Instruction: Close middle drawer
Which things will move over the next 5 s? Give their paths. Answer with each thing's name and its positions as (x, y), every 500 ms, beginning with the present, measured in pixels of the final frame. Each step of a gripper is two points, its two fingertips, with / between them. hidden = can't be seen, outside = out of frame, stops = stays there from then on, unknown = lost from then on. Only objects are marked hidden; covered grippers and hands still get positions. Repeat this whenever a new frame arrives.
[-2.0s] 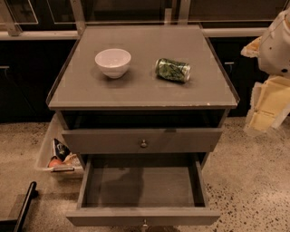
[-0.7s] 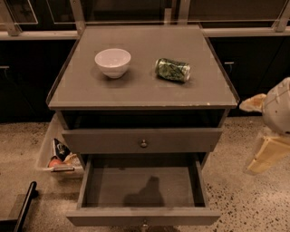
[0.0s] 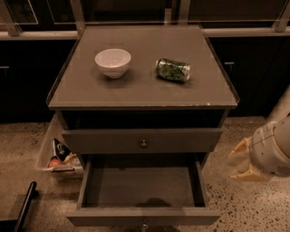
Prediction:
robot gripper: (228, 158)/(229, 177) (225, 164)/(226, 175) (216, 173)/(216, 182) (207, 179)/(207, 185) (202, 182)/(202, 187) (199, 184)/(199, 189) (193, 189)/(193, 194) (186, 200)/(187, 205) (180, 211)/(180, 216) (179, 214)/(180, 220) (178, 217)/(179, 223)

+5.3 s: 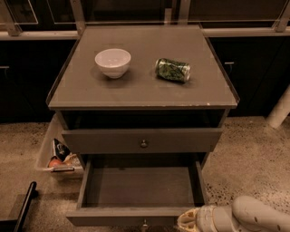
grey wooden drawer with knob: (144, 190) (144, 190) (144, 190) (144, 188) (144, 183) (143, 175) (143, 171) (144, 169) (144, 167) (144, 165) (144, 162)
robot gripper: (178, 219)/(179, 225) (177, 220)/(178, 226) (177, 220)/(178, 226) (177, 217)/(178, 228) (178, 206)/(180, 230) (177, 198)/(178, 224) (179, 191)/(180, 205) (182, 184)/(182, 188) (181, 183)/(182, 186) (182, 179)/(184, 192) (186, 166)/(188, 208)

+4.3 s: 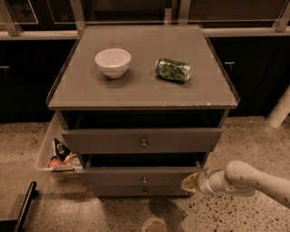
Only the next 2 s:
robot gripper: (181, 183)/(182, 187) (185, 170)/(186, 203) (187, 167)/(189, 211) (190, 170)/(192, 219) (192, 178)/(198, 230)

